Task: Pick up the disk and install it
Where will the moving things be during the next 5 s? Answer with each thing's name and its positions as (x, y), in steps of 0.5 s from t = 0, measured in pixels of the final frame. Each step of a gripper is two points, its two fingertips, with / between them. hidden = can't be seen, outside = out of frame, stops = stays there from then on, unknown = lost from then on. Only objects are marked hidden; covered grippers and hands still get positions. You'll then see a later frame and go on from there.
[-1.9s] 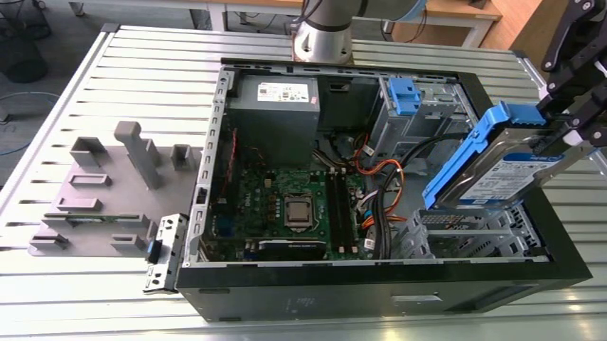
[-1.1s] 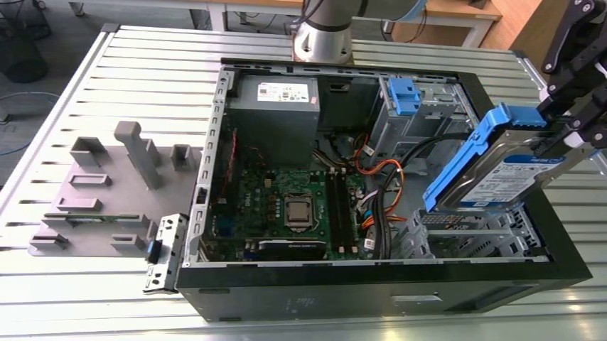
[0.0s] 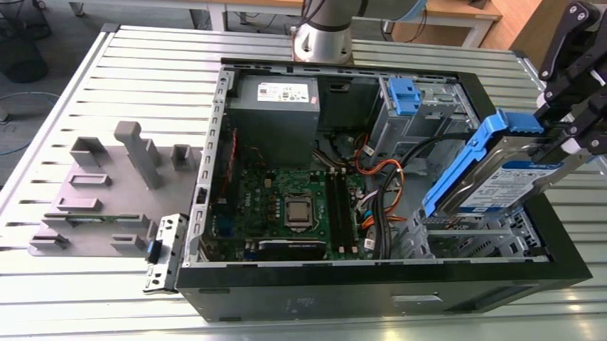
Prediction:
black robot gripper: (538, 161)/(529, 145) (536, 165)/(527, 149) (535, 165)/(527, 149) (534, 167)/(526, 151) (534, 168)/(525, 152) (533, 169)/(525, 153) (532, 170)/(524, 154) stops

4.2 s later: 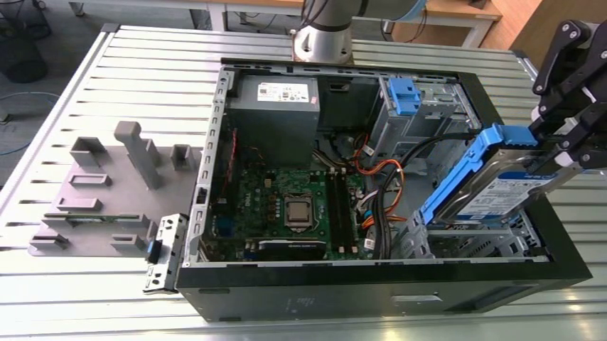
hard disk in blue caddy: (501, 177) (500, 178) (500, 178) (499, 179) (499, 180) (496, 183) (493, 186) (488, 190) (484, 195) (480, 199) (476, 203)
black robot gripper: (533, 172)/(525, 156) (532, 174)/(524, 157) (531, 175)/(523, 159) (530, 176)/(522, 160) (529, 177)/(521, 161) (525, 181)/(517, 165) (519, 186)/(512, 170) (513, 190)/(506, 175) (508, 195)/(500, 180) (502, 200)/(495, 185) (497, 205)/(489, 189)

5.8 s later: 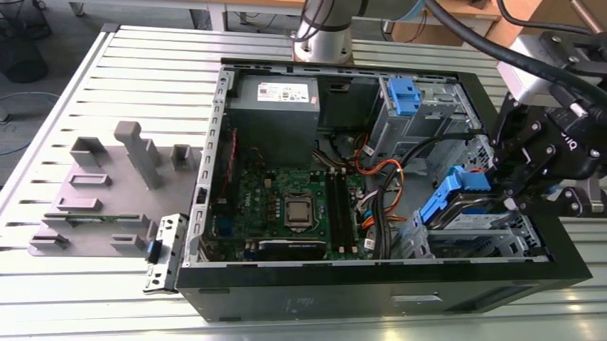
hard disk in blue caddy: (470, 209) (465, 214) (462, 218) (459, 221) (457, 223) (455, 226) (452, 229) (450, 232) stops
black robot gripper: (488, 211)/(482, 196) (482, 217)/(475, 203) (477, 222)/(470, 207) (474, 224)/(467, 210) (471, 226)/(465, 211) (471, 226)/(464, 208) (470, 226)/(463, 205) (470, 226)/(463, 201) (470, 226)/(462, 198) stops

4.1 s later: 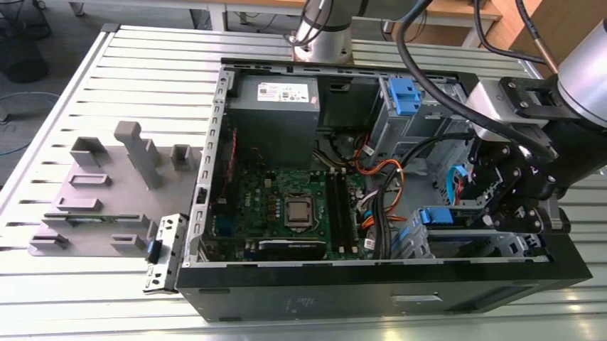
black robot gripper: (469, 226)/(462, 197) (470, 225)/(462, 196) (471, 224)/(463, 195) (472, 223)/(464, 194) (473, 223)/(465, 193) (473, 223)/(465, 193) (476, 220)/(467, 191) (477, 218)/(468, 189) (477, 217)/(468, 187) (478, 214)/(468, 185) (477, 211)/(467, 182)

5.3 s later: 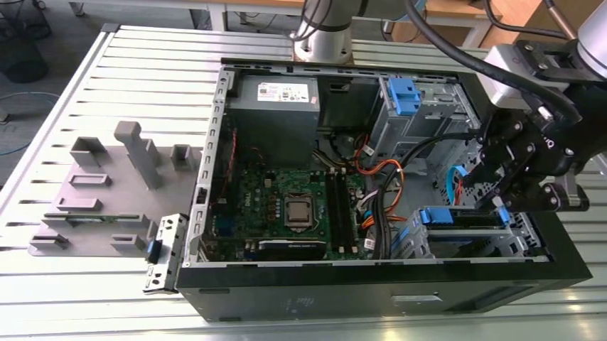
black robot gripper: (477, 208)/(467, 180) (476, 205)/(466, 177) (474, 201)/(466, 173) (473, 198)/(464, 170) (471, 195)/(463, 168) (471, 196)/(463, 169) (471, 197)/(463, 170) (471, 198)/(462, 171) (470, 199)/(462, 172) (470, 199)/(462, 172) (468, 195)/(463, 179)

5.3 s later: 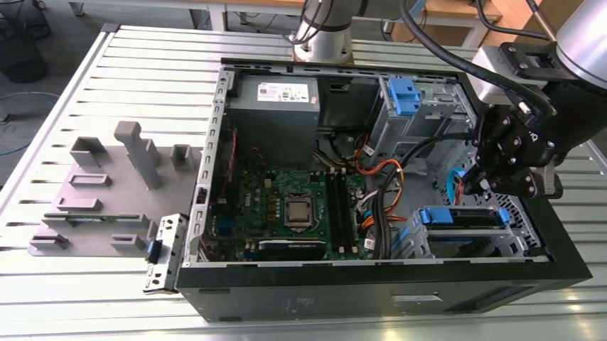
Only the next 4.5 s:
black robot gripper: (467, 192)/(464, 185) (467, 192)/(464, 186) (467, 191)/(465, 187) (467, 192)/(465, 187) (467, 194)/(465, 189) (467, 195)/(465, 190) (467, 196)/(465, 191) (468, 198)/(466, 193) (469, 201)/(467, 196) (469, 204)/(467, 199)

